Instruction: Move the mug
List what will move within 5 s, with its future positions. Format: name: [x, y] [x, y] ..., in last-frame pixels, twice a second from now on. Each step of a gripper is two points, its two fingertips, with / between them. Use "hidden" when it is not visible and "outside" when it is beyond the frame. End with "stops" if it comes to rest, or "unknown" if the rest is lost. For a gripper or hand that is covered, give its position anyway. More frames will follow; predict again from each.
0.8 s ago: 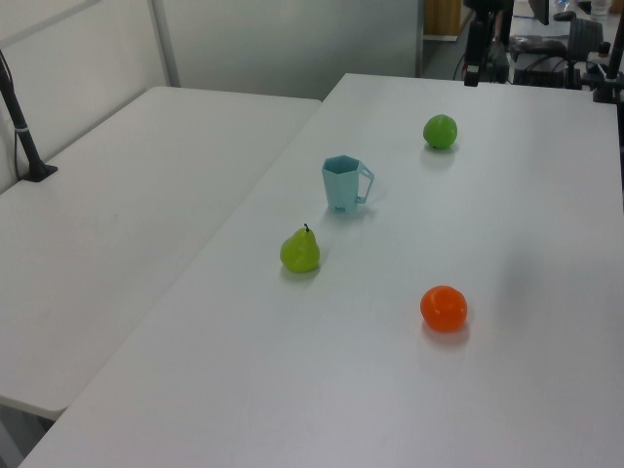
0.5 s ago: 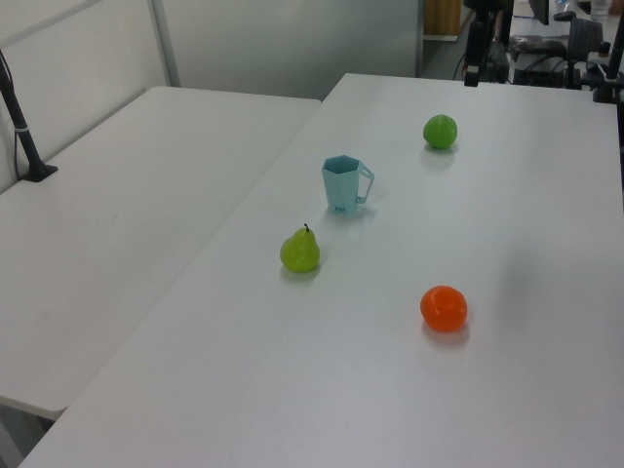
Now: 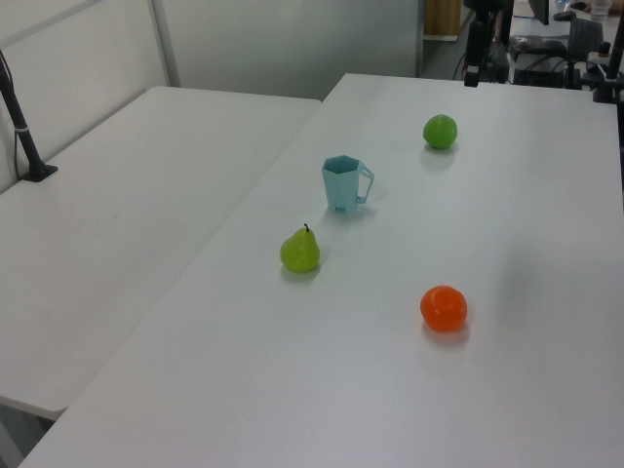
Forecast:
gripper: [478, 69]/[469, 86] [478, 69]/[470, 85] [475, 80]/[472, 95] [438, 103]/[434, 116] [408, 125]/[403, 139] [390, 153]/[383, 168] [380, 169]/[373, 184] [371, 177]/[364, 193] [365, 182]/[360, 193] [362, 184]/[360, 190] [361, 180]/[359, 186]

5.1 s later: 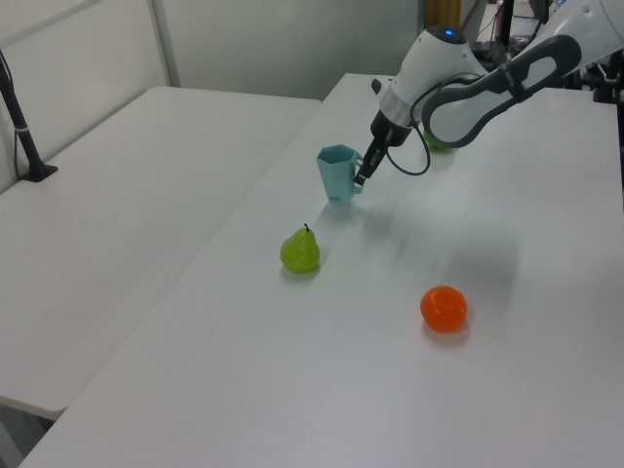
light blue hexagonal mug: [340, 173] [356, 158] [404, 143] [455, 159] [462, 176] [464, 185] stops
gripper: [361, 176]/[358, 182] [376, 162]/[373, 167] [427, 142]/[425, 148] [477, 157]/[477, 163] [488, 175]/[487, 182] [485, 186]/[484, 192] [483, 186]/[483, 192] [487, 190]/[487, 198] [491, 190]/[491, 205] [501, 145]/[502, 164] [512, 54]/[509, 68]

